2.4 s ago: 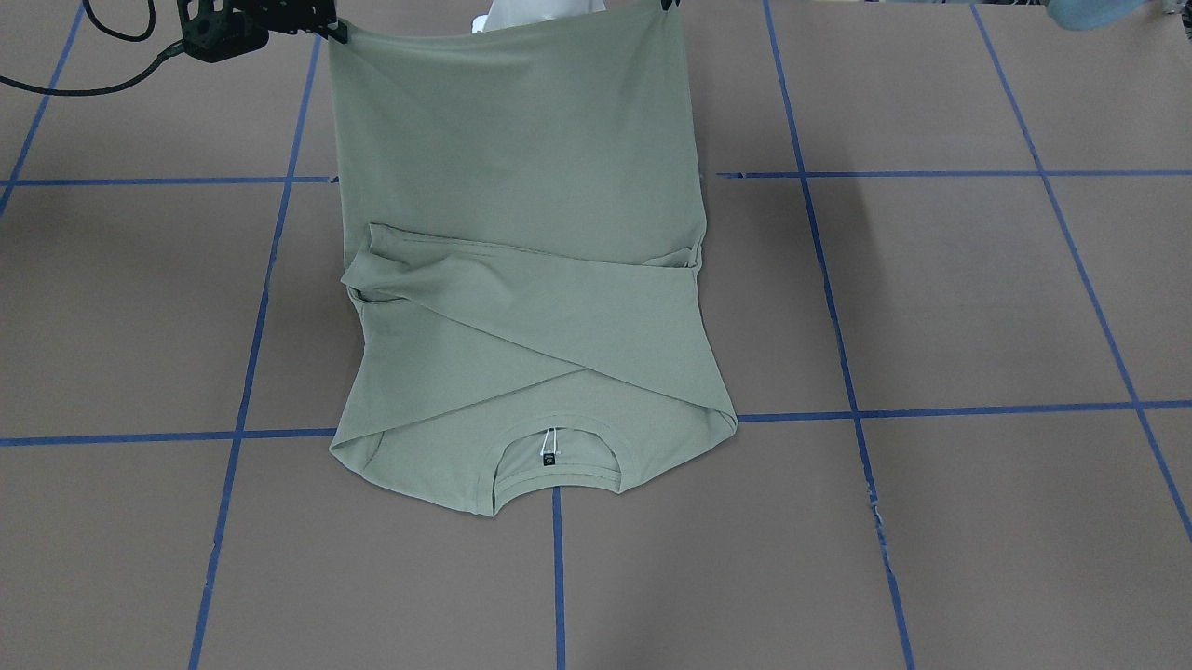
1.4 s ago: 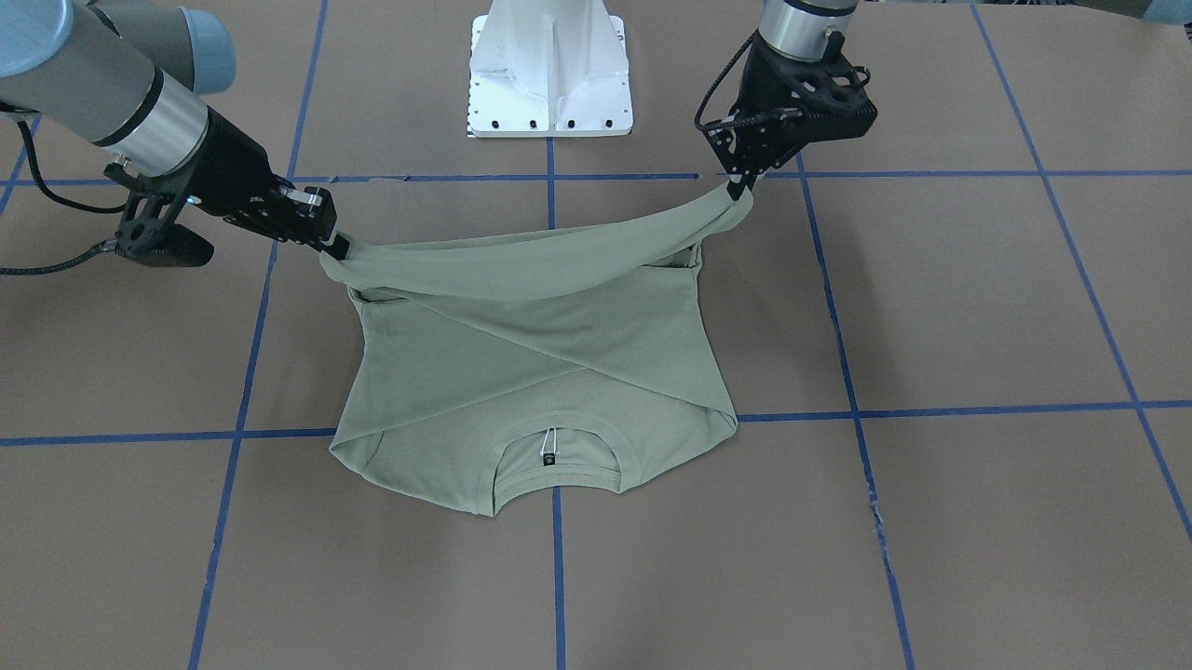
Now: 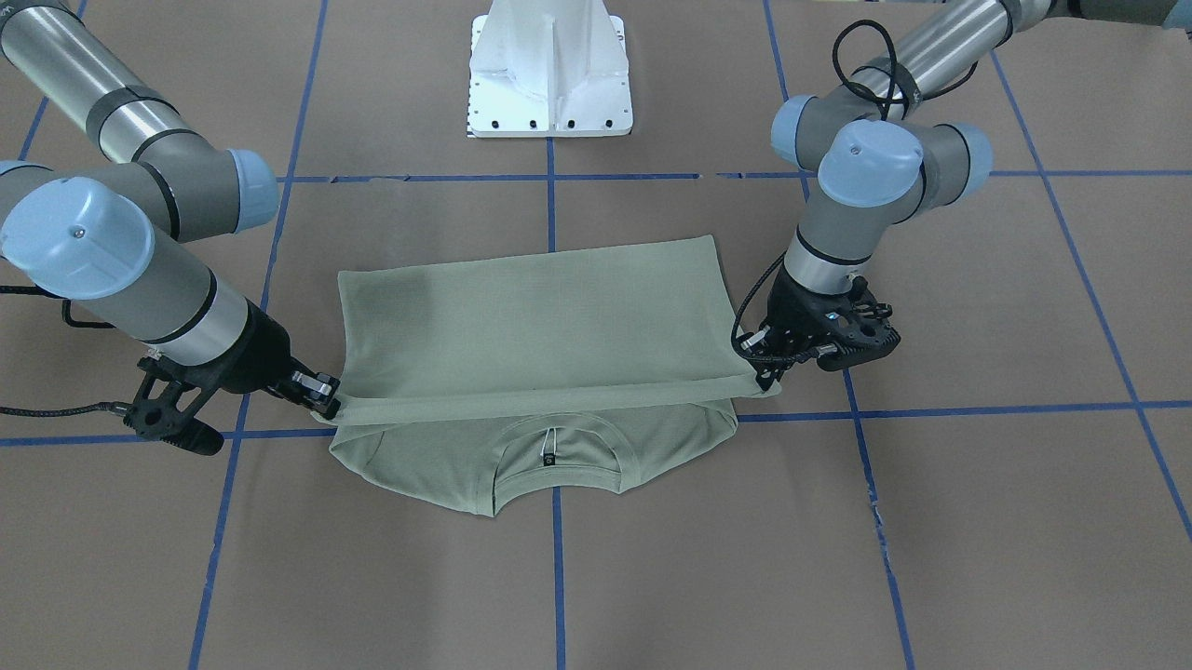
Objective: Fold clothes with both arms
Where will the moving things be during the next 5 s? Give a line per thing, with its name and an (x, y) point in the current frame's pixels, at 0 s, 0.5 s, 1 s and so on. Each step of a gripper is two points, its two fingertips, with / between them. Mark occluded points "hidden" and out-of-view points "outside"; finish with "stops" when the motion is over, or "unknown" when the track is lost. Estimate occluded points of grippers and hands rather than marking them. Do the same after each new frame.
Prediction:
green long-sleeve shirt: (534, 369) (535, 369) (536, 370) (536, 370) (536, 370) (536, 370) (530, 368) (514, 361) (498, 355) (472, 334) (425, 281)
robot's left gripper: (765, 386)/(762, 386) (743, 397)/(740, 398) (737, 401)/(734, 402) (747, 401)/(722, 409) (761, 382)/(701, 399) (756, 374)/(695, 390) (754, 372)/(693, 387) (753, 372)/(693, 387) (752, 371)/(691, 386) (747, 369)/(686, 383) (742, 365)/(681, 378)
robot's right gripper: (334, 411)/(331, 410) (339, 423)/(336, 422) (339, 429)/(336, 428) (351, 432)/(331, 426) (347, 412)/(290, 398) (361, 302)/(306, 298) (388, 284)/(334, 282) (383, 289)/(346, 288) (358, 286)/(355, 286) (302, 236)/(299, 236) (301, 140)/(297, 140)

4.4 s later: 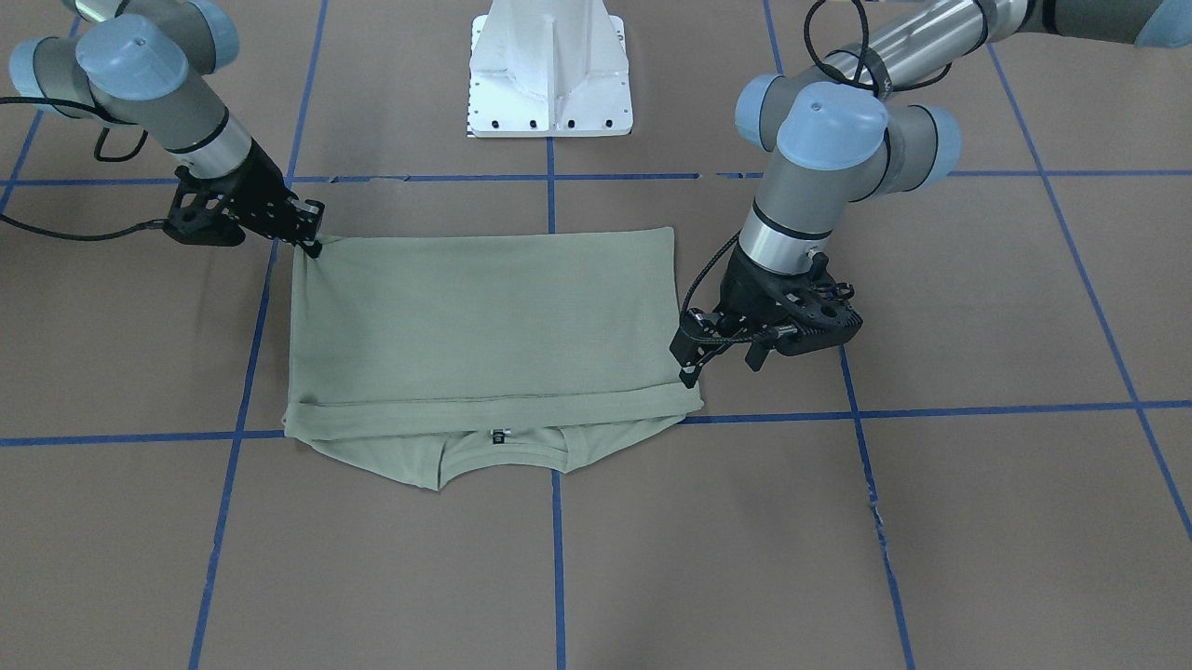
green long-sleeve shirt: (486, 350) (433, 292) (415, 261) (402, 233) (400, 231) (400, 231) (400, 231) (400, 231) (400, 231) (417, 246) (447, 274)
robot's left gripper: (749, 369)/(688, 384) (742, 365)/(680, 379) (745, 361)/(684, 374) (714, 336)/(652, 344) (649, 259)/(593, 265) (607, 203)/(558, 217) (604, 210)/(558, 225) (605, 219)/(563, 233) (598, 219)/(564, 230) (582, 224)/(580, 224) (612, 262)/(610, 263)
robot's right gripper: (319, 254)/(315, 254) (296, 170)/(293, 170) (312, 85)/(307, 85) (336, 90)/(293, 87) (326, 151)/(275, 148) (296, 178)/(247, 176) (291, 179)/(244, 177) (289, 180)/(242, 178) (286, 182)/(238, 179) stops

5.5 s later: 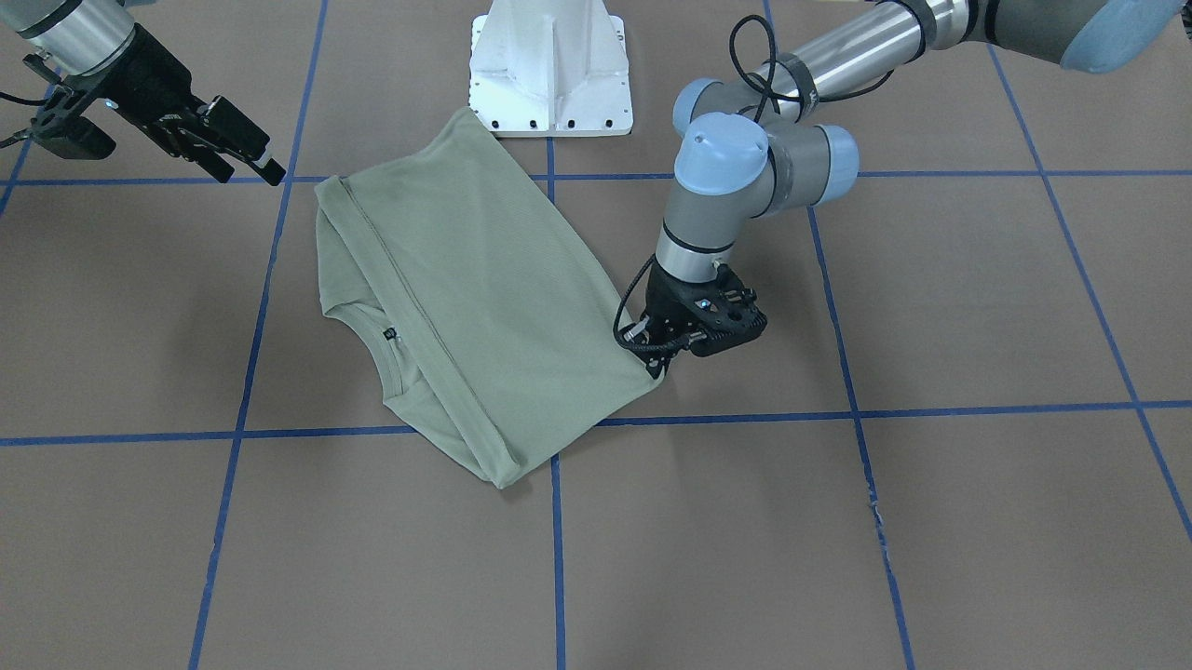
green long-sleeve shirt: (477, 301) (507, 355) (529, 399) (533, 415) stops
robot's left gripper: (655, 373)/(653, 374) (689, 481)/(686, 482) (645, 554)/(642, 554) (649, 585)/(633, 588) (705, 581)/(637, 587) (781, 504)/(711, 500) (832, 423)/(765, 411) (839, 404)/(773, 391) stops
robot's right gripper: (280, 182)/(233, 180) (282, 185)/(234, 182) (276, 189)/(229, 185) (277, 190)/(230, 186) (289, 218)/(238, 215) (369, 275)/(302, 268) (437, 335)/(364, 332) (492, 366)/(422, 367) (486, 371)/(419, 372) (470, 369)/(404, 370) (461, 374)/(394, 375)

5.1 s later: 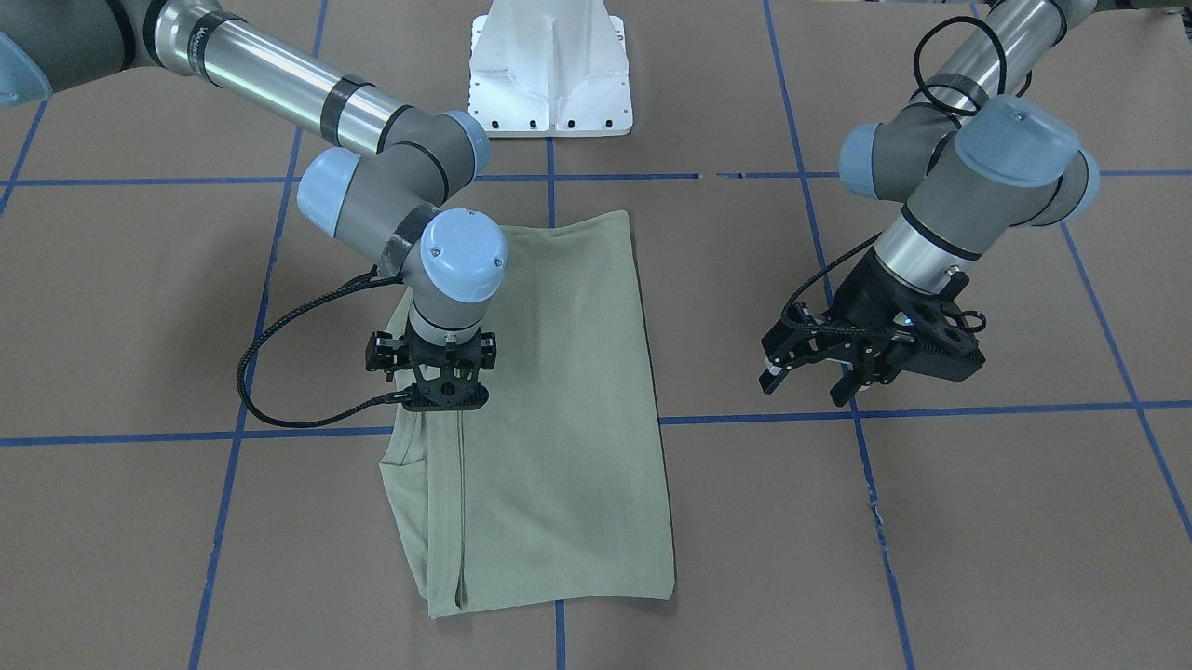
robot's left gripper: (831, 403)/(765, 390) (821, 400)/(756, 387) (811, 397)/(746, 384) (807, 394)/(742, 381) (808, 392)/(742, 378) (804, 388)/(738, 373) (804, 390)/(739, 375) (800, 389)/(735, 374) stops
robot's right gripper: (459, 375)/(393, 376) (438, 380)/(369, 382) (383, 380)/(313, 383) (361, 377)/(287, 384) (434, 345)/(365, 352) (449, 329)/(383, 334) (449, 319)/(384, 324) (429, 300)/(363, 303) (416, 276)/(352, 278) (418, 272)/(352, 275) (441, 268)/(377, 272)

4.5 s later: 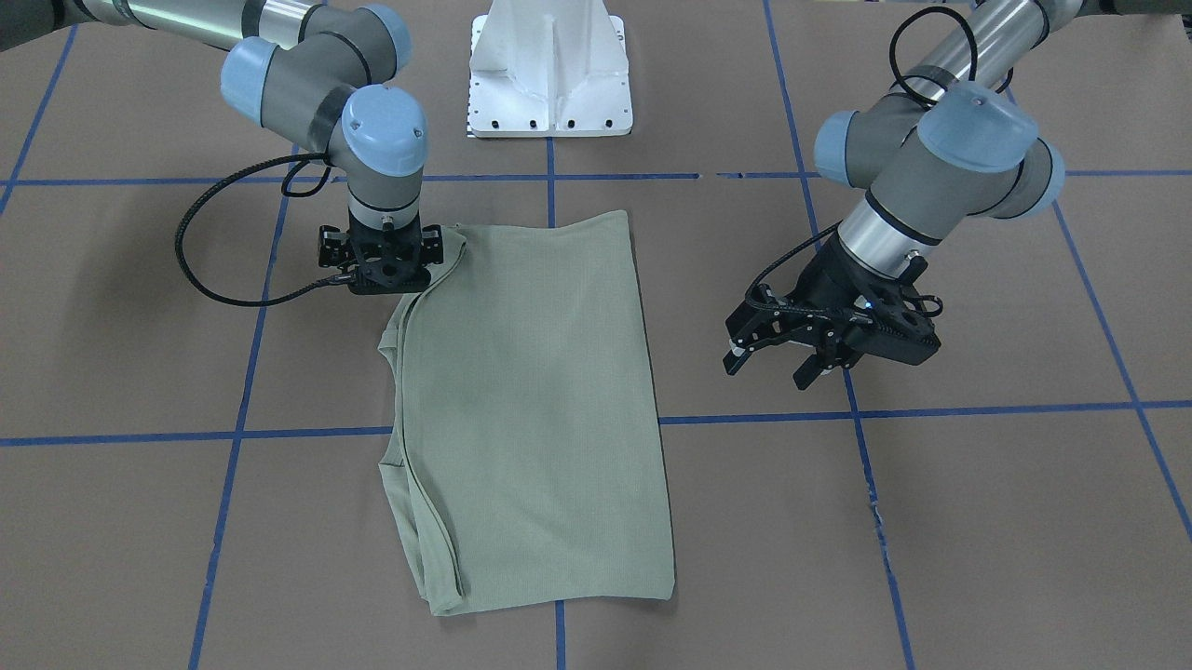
robot's right gripper: (418, 272)/(352, 275) (442, 268)/(378, 272) (451, 283)/(388, 289) (444, 288)/(381, 293) (415, 273)/(351, 276) (417, 264)/(352, 267) (432, 310)/(362, 316) (438, 419)/(365, 430) (444, 490)/(370, 503) (435, 503)/(361, 518) (394, 528)/(316, 544)

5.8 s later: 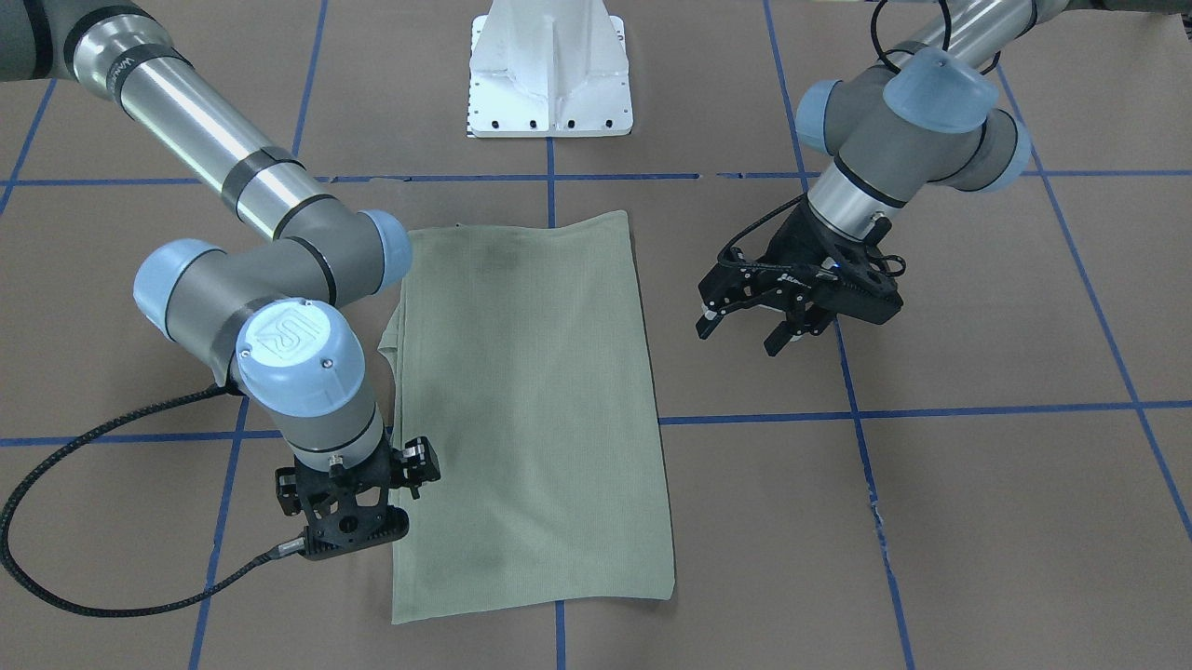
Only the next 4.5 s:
robot's left gripper: (764, 352)/(701, 336) (689, 268)/(636, 262) (645, 198)/(595, 207) (629, 216)/(580, 230) (631, 220)/(583, 235) (627, 220)/(585, 232) (621, 228)/(593, 236) (618, 231)/(598, 237) (613, 226)/(593, 232) (604, 228)/(600, 230)
robot's right gripper: (410, 494)/(330, 514) (384, 378)/(305, 398) (357, 326)/(280, 345) stops

